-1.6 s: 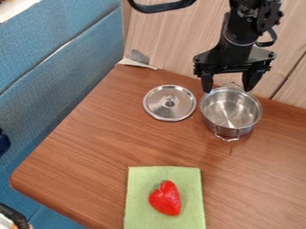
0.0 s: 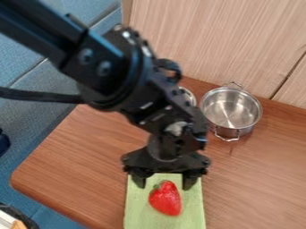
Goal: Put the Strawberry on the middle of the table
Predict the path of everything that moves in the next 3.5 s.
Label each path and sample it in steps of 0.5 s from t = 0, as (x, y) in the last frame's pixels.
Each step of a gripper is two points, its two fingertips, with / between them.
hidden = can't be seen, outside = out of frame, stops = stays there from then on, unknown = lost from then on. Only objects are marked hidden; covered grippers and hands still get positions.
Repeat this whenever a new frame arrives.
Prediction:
red strawberry: (165, 198) (157, 202) (159, 196) (168, 157) (172, 125) (170, 127) (171, 128) (169, 130)
black robot gripper: (142, 187)/(186, 189) (133, 203)/(174, 204) (138, 200)/(177, 202) (147, 164)/(185, 161) (152, 134)/(187, 129) (153, 136)/(184, 131) (154, 137)/(185, 132) (156, 125)/(189, 123)

